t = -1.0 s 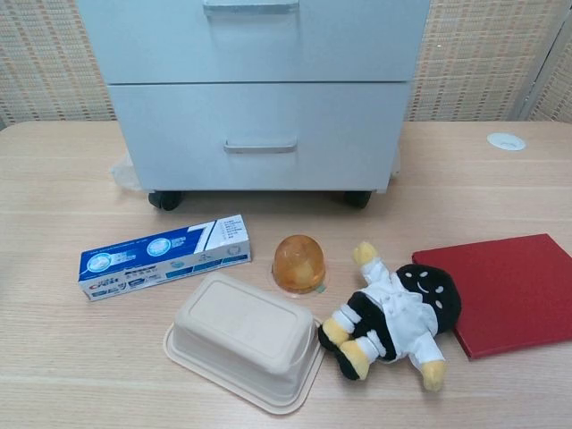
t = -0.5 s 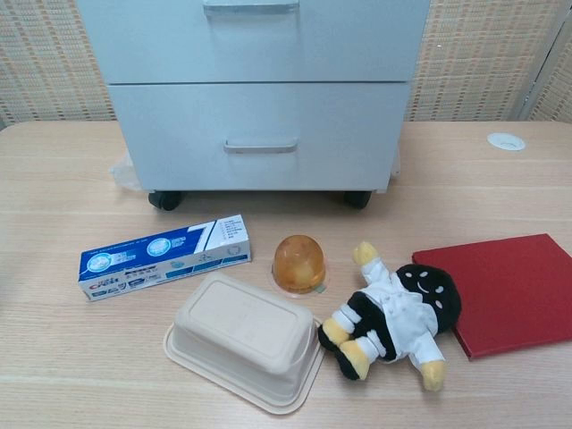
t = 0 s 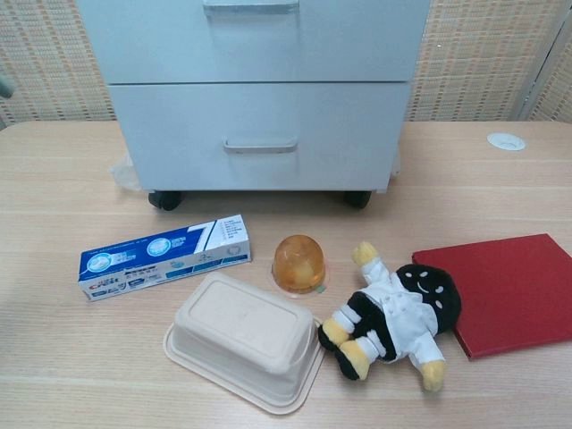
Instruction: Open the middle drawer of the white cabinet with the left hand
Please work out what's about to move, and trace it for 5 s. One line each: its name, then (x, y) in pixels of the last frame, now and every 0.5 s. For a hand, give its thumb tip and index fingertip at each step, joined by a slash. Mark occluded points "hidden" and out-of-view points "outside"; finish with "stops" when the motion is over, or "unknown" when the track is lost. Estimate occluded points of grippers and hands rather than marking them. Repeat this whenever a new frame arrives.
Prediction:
white middle drawer with handle: (256, 36) (256, 36) (256, 36) (256, 36) (256, 36) (255, 38) (253, 42) (252, 45) (250, 48) (248, 53) (248, 55)
black and grey robot hand: (0, 103)/(10, 94) (88, 36)/(145, 38) (173, 0)/(222, 0) (221, 0)/(262, 0) (217, 0)/(253, 3) (211, 0)/(243, 18) (203, 0)/(236, 21) (189, 0)/(225, 26) (183, 5)/(220, 30) (180, 8)/(217, 36) (171, 8)/(211, 36)

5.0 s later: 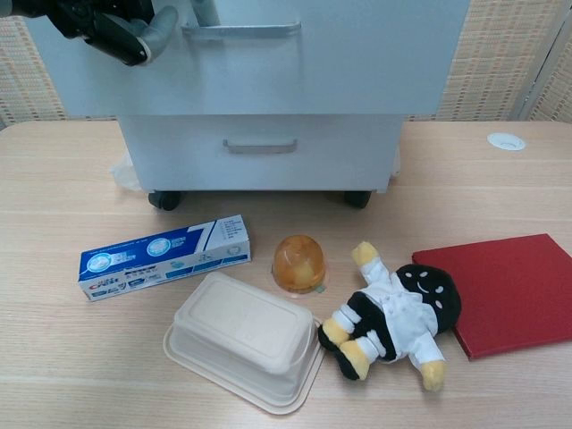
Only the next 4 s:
white middle drawer with handle: (248, 55) (246, 58) (244, 62) (240, 65) (234, 67) stops
black and grey robot hand: (171, 8)/(211, 36) (162, 13)/(205, 43) (150, 16)/(195, 47) (134, 18)/(184, 49) (120, 13)/(173, 47) (125, 0)/(175, 38) outside outside outside

